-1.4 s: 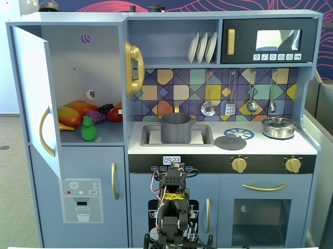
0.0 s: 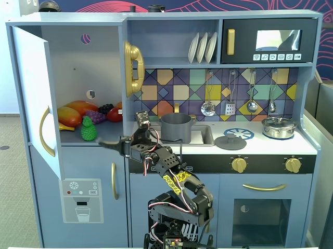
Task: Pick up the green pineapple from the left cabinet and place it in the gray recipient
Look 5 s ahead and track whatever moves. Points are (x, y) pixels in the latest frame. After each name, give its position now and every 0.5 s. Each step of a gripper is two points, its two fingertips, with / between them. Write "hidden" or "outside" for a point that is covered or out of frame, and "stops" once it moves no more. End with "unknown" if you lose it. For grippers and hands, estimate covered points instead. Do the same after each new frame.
green toy pineapple: (88, 129) (88, 129) (88, 129) (88, 129) (88, 129) (87, 129) (97, 127) (113, 124) hidden hidden hidden
black robot gripper: (98, 143)/(100, 142) (88, 139)/(91, 138) (82, 142)/(89, 138) (79, 137)/(100, 129) (76, 136)/(97, 128) (74, 134)/(94, 128) (86, 130)/(102, 127) (124, 121)/(139, 118) (166, 106)/(180, 107) (163, 105)/(181, 107) (163, 111)/(181, 114)

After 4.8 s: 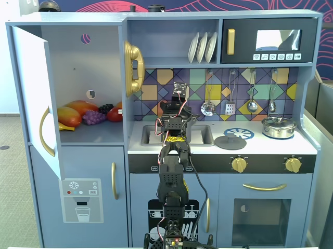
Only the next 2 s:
black robot gripper: (162, 104)/(182, 108) (166, 131)/(179, 134) (172, 166)/(175, 166) (171, 177)/(174, 177) (171, 177)/(174, 177)

